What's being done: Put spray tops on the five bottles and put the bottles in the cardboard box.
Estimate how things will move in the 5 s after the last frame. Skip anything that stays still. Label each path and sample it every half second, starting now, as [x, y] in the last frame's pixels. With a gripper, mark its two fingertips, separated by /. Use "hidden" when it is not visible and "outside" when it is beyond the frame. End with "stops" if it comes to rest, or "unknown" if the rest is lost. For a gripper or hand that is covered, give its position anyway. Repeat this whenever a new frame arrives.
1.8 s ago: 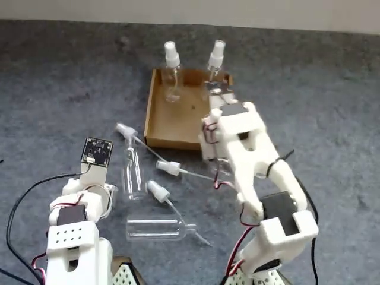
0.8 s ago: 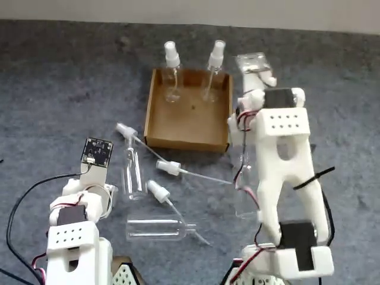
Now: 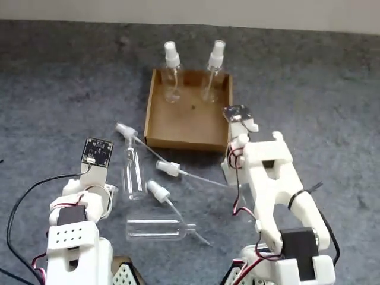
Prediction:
clear plastic bottle: [248, 188] hidden hidden hidden hidden [289, 188] [290, 189] [295, 188] [300, 187] stops
right gripper: [236, 186]/[256, 181] [277, 183]/[298, 187] [287, 181]/[307, 187] [286, 177]/[306, 181] [281, 170]/[302, 173] [277, 166]/[299, 168] [275, 170]/[300, 171] [284, 169]/[308, 168] [289, 172]/[312, 170] stops

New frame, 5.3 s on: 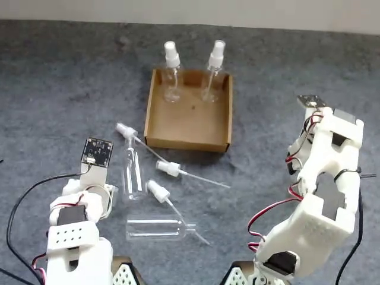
clear plastic bottle: [302, 186] [299, 188] [293, 185] hidden hidden hidden hidden hidden hidden [198, 170] [198, 172]
white spray top with tube: [136, 139] [136, 139] [136, 139] [136, 139] [136, 140] [135, 142] [127, 122] [105, 92] [91, 99] [121, 109] [162, 101]
left gripper: [92, 185]/[110, 189] [90, 182]/[109, 186] [79, 166]/[100, 168] [78, 140]/[102, 138] [92, 127]/[116, 122] [110, 128]/[128, 123] [111, 106]/[126, 100] [89, 66]/[106, 62] [72, 62]/[94, 60] [99, 68]/[126, 70] [144, 62]/[170, 65]
right gripper: [291, 173]/[314, 172] [283, 177]/[309, 174] [275, 176]/[300, 170] [265, 181]/[289, 174] [261, 186]/[283, 178] [260, 186]/[282, 178] [259, 186]/[282, 178] [246, 168]/[270, 160] [204, 153]/[230, 144] [170, 163]/[197, 150] [170, 172]/[198, 157]

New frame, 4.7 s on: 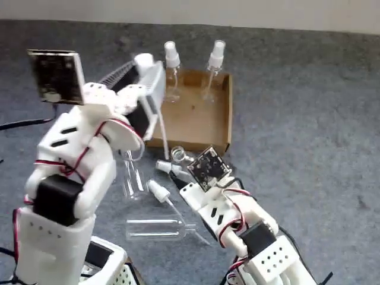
white spray top with tube: [154, 101] [168, 101] [163, 98] [169, 115] [176, 132] [181, 147] [183, 152] [185, 158] stops
left gripper: [134, 60]/[160, 62] [152, 64]/[178, 66] [144, 62]/[168, 64] [152, 85]/[175, 88] [160, 108]/[181, 112] [164, 126]/[185, 132] [154, 128]/[177, 132] [145, 129]/[169, 132] [140, 124]/[165, 127] [139, 116]/[165, 120] [139, 107]/[164, 113]

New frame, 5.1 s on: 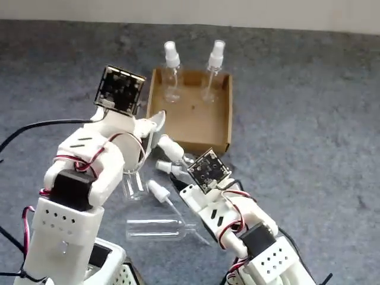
clear plastic bottle: [199, 174] [207, 146] [168, 125] [164, 139] [185, 107] [184, 96] [171, 106] [167, 106] stops
white spray top with tube: [182, 159] [201, 118] [161, 88] [161, 108] [190, 83] [189, 74] [173, 86] [168, 86] [166, 87] stops
left gripper: [138, 105]/[164, 112] [109, 140]/[141, 140] [140, 144]/[172, 158] [145, 140]/[179, 164] [134, 140]/[167, 152] [108, 134]/[140, 137] [105, 135]/[136, 137] stops
right gripper: [171, 174]/[199, 158] [187, 135]/[216, 125] [151, 110]/[178, 102] [148, 129]/[175, 121] [173, 99]/[199, 92] [173, 87]/[197, 82] [160, 100]/[183, 95] [156, 102]/[179, 96] [154, 102]/[178, 96] [154, 102]/[180, 95] [152, 100]/[180, 93]

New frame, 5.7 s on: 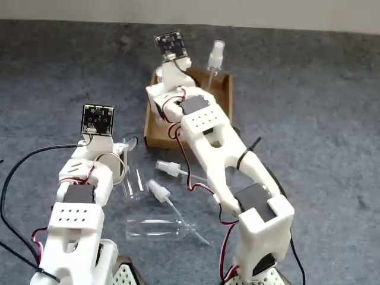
clear plastic bottle: [131, 170] [131, 170] [131, 170] [131, 170] [131, 170] [131, 170] hidden hidden [171, 150] [253, 164] hidden
white spray top with tube: [185, 173] [185, 173] [185, 173] hidden hidden hidden hidden [185, 165] stops
left gripper: [106, 135]/[136, 138] [106, 136]/[137, 138] [107, 136]/[137, 138] [73, 135]/[103, 134] [15, 134]/[44, 127] [1, 145]/[10, 133] [0, 147]/[4, 135] [0, 147]/[4, 135] [21, 149]/[42, 143] [93, 154]/[119, 163] [153, 160]/[174, 178]
right gripper: [150, 98]/[180, 90] [151, 86]/[182, 78] [152, 75]/[183, 67] [139, 104]/[168, 93] [118, 161]/[142, 144] [119, 179]/[142, 162] [120, 182]/[141, 167] [116, 178]/[135, 164] [166, 170]/[187, 155] [246, 187]/[268, 176] [282, 203]/[305, 194]

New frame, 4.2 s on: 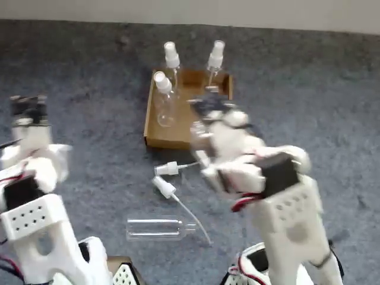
clear plastic bottle: [208, 148] [284, 175] hidden [292, 188] stops
white spray top with tube: [185, 165] [185, 165] [185, 165] [186, 167] hidden hidden [105, 151] [105, 151] [104, 150] [101, 148] [91, 143]
left gripper: [36, 150]/[66, 148] [131, 157]/[154, 172] [168, 162]/[186, 181] [172, 164]/[186, 183] [135, 147]/[141, 158] [102, 146]/[109, 152] [80, 143]/[96, 142] [88, 153]/[113, 143] [94, 166]/[121, 153] [87, 169]/[112, 154] [74, 168]/[99, 149]
right gripper: [203, 169]/[226, 156] [274, 199]/[297, 189] [287, 206]/[310, 197] [281, 208]/[304, 198] stops

